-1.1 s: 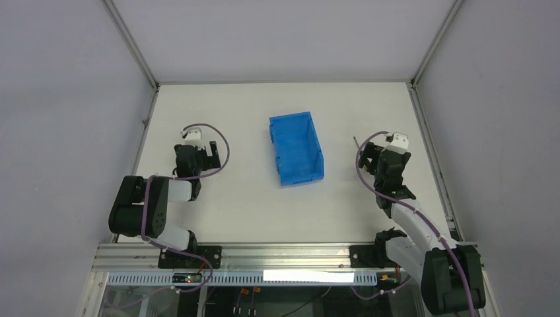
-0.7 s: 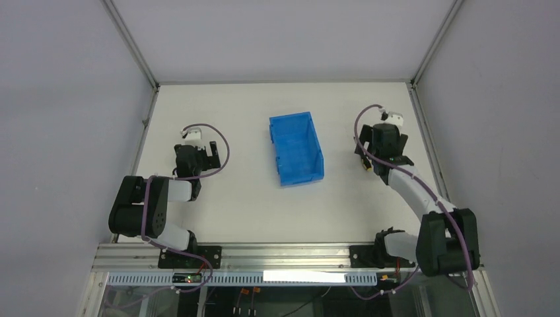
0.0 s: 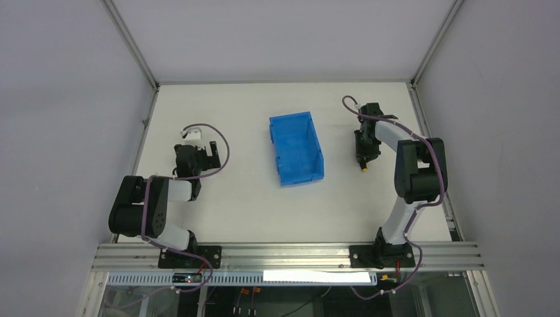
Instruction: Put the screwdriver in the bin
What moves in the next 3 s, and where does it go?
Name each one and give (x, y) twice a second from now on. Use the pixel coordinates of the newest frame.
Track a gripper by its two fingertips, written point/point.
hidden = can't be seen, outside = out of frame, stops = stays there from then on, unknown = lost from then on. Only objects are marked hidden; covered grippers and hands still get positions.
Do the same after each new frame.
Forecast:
black and yellow screwdriver: (361, 154) (358, 145) (333, 115) (294, 137) (294, 157) stops
right gripper: (359, 159)/(366, 158) (356, 152)/(363, 151) (330, 122)/(338, 121) (292, 143)/(300, 142) (290, 160)/(301, 158) (290, 154)/(312, 153) (317, 144)/(353, 145)

